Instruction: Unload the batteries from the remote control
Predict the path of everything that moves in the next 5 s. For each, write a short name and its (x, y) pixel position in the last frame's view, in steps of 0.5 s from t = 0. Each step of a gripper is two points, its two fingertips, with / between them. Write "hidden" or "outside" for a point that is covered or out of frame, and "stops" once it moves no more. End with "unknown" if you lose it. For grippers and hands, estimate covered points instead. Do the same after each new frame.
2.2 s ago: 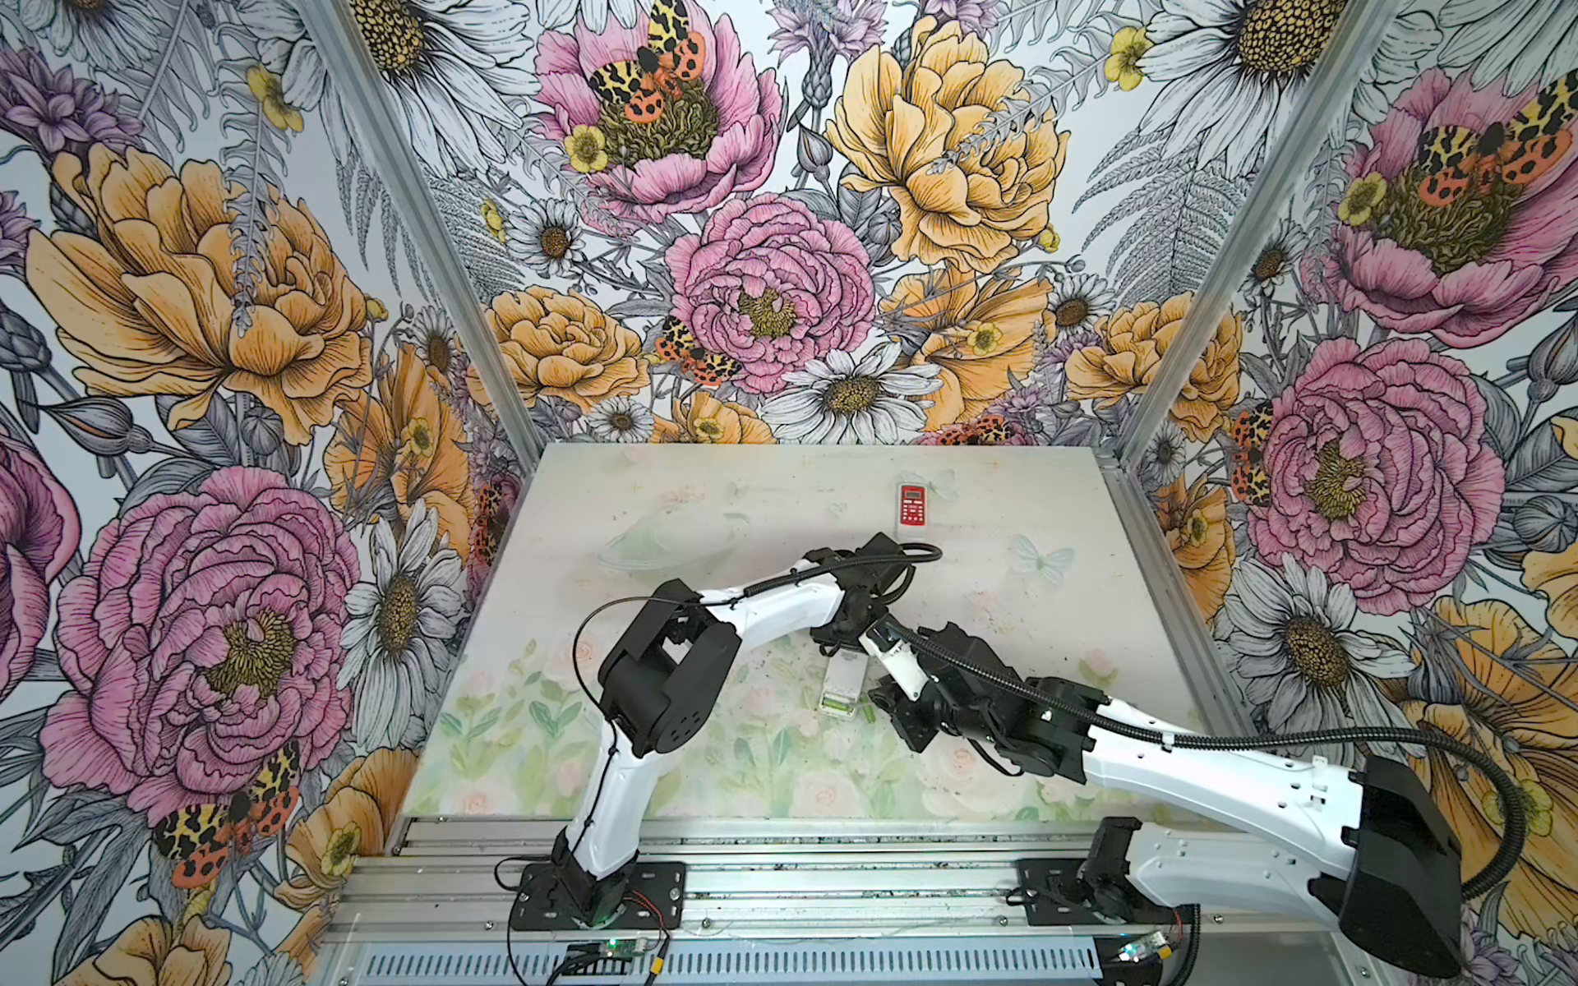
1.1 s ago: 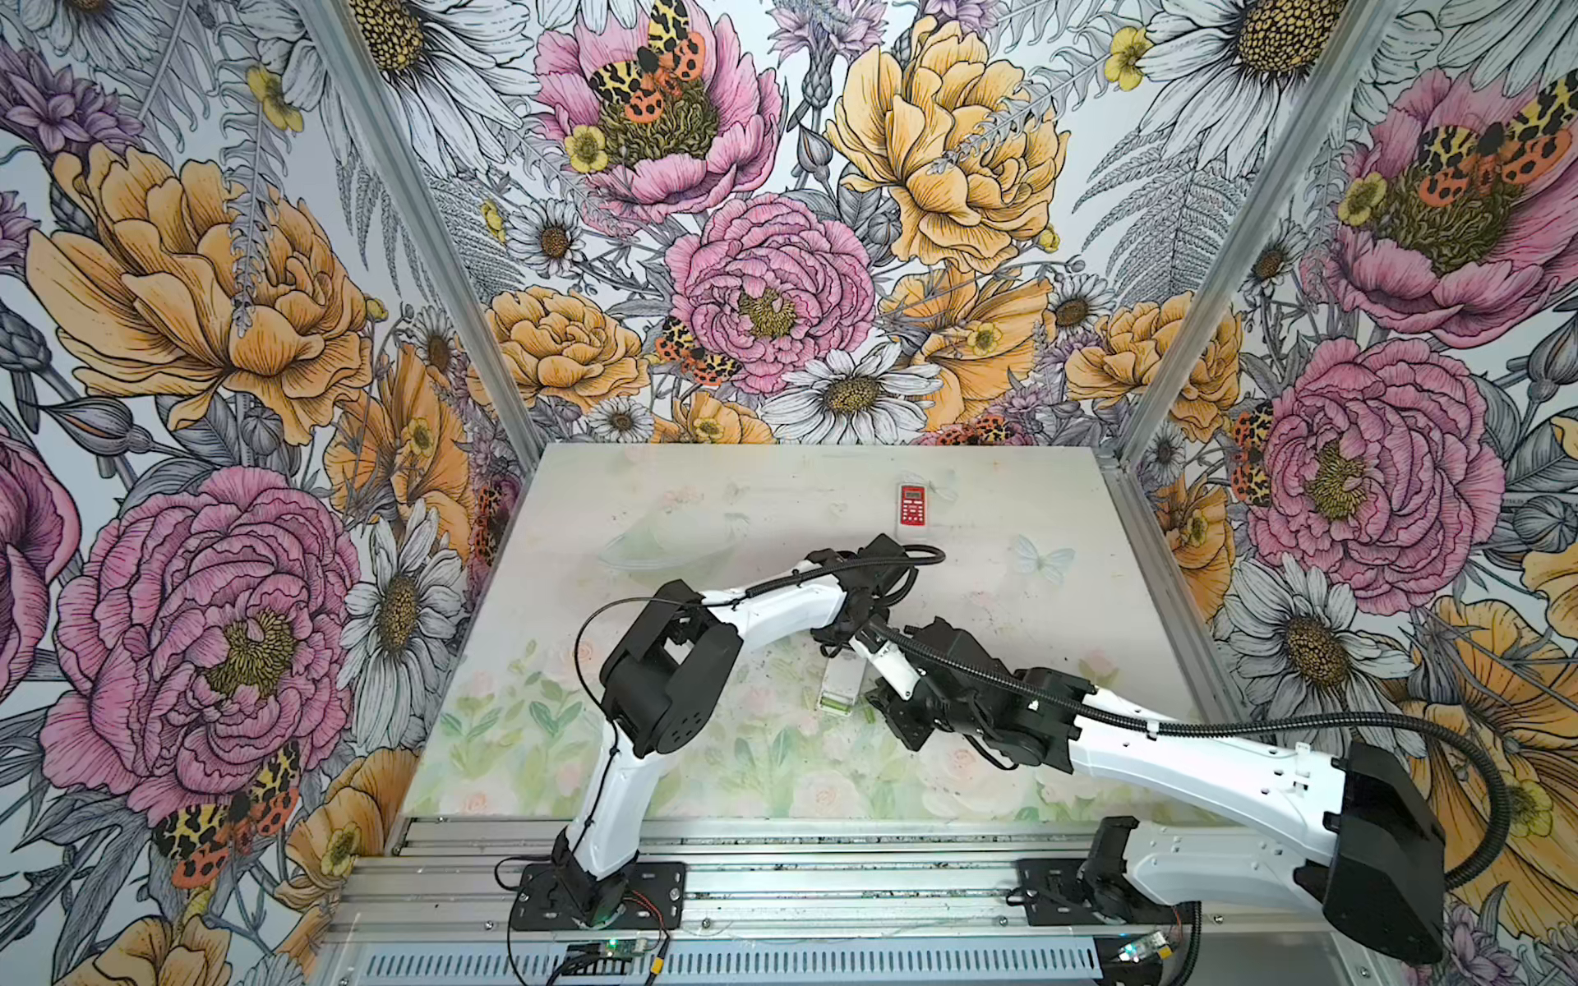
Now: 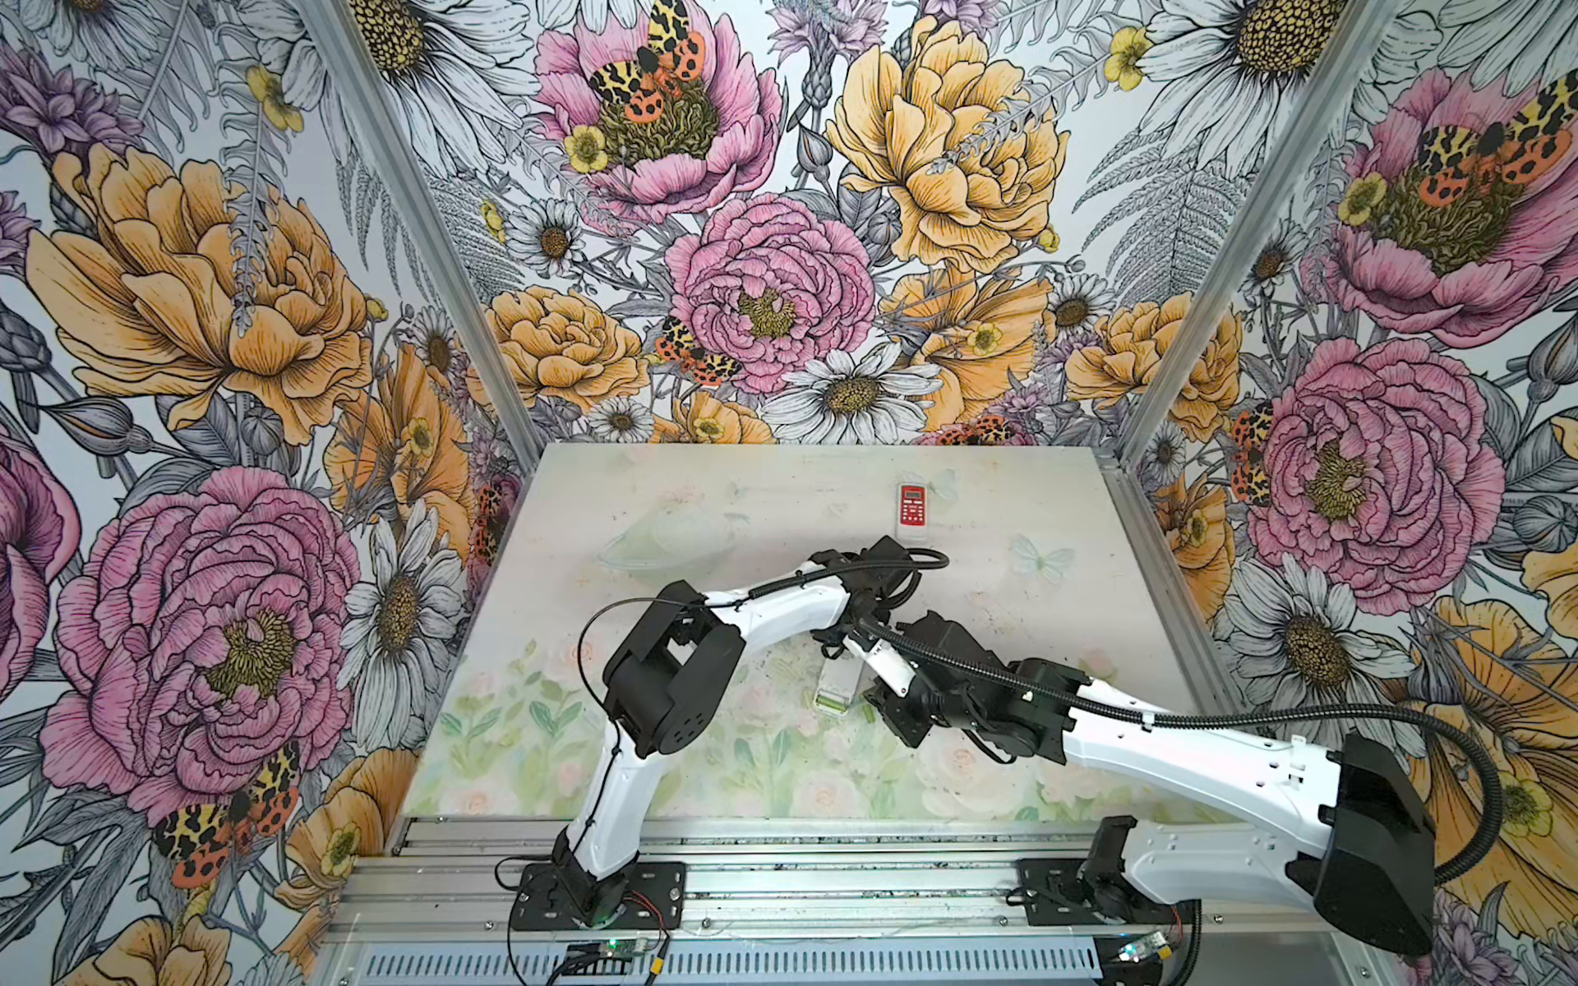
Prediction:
green battery: (831, 703) (831, 703) (831, 703) (829, 700) (828, 700) (828, 700) (828, 698) (828, 698) (836, 700) (865, 710) (865, 710)
left gripper: (831, 643)/(870, 653) (831, 643)/(870, 653) (831, 643)/(870, 653) (833, 641)/(870, 651) (833, 641)/(870, 651) (832, 639)/(869, 649) (819, 632)/(859, 638) (791, 631)/(835, 630) (791, 649)/(835, 647) (801, 656)/(845, 656) (806, 661)/(848, 661)

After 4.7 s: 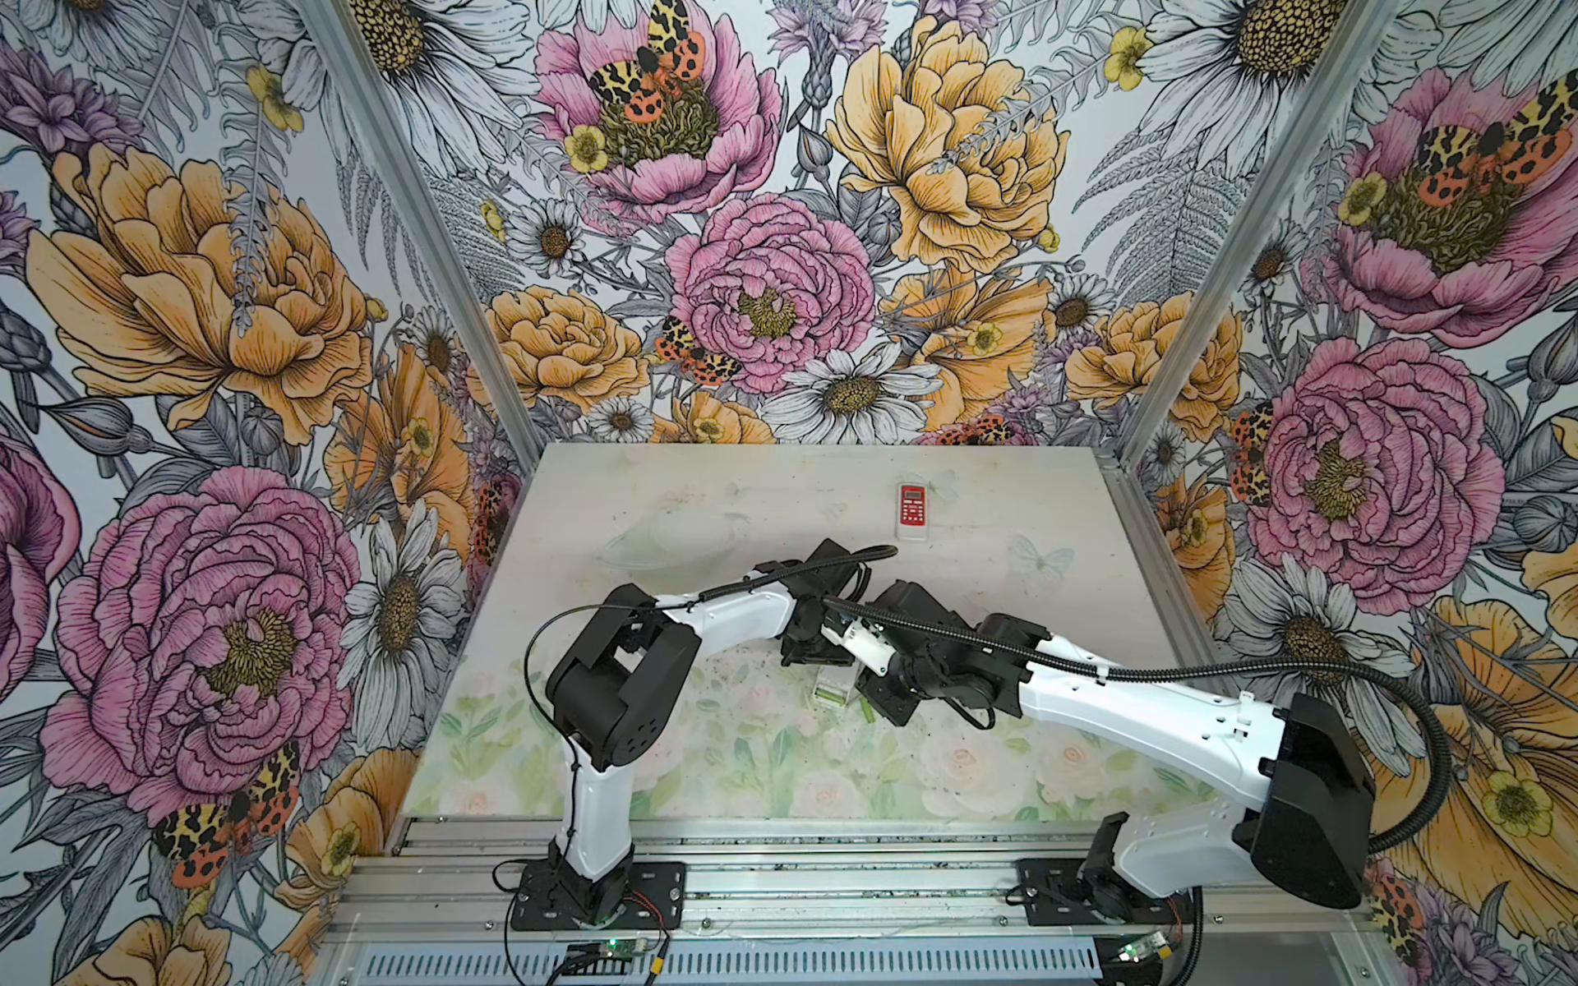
green battery: (865, 710) (865, 710) (865, 710) (865, 710) (865, 710) (865, 710) (875, 711) (906, 715) (944, 719) (976, 723) (1007, 726)
left gripper: (806, 661)/(848, 661) (806, 661)/(848, 661) (806, 661)/(848, 661) (806, 661)/(848, 661) (806, 661)/(848, 661) (801, 659)/(843, 657) (805, 644)/(830, 657) (813, 618)/(812, 650) (813, 600)/(804, 639) (818, 609)/(809, 650) (823, 617)/(815, 661)
right gripper: (858, 685)/(865, 675) (858, 683)/(865, 673) (858, 680)/(865, 670) (858, 683)/(865, 673) (858, 683)/(865, 673) (856, 688)/(864, 678) (867, 688)/(874, 678) (888, 673)/(896, 663) (889, 655)/(896, 645) (886, 649)/(893, 639) (883, 642)/(891, 632)

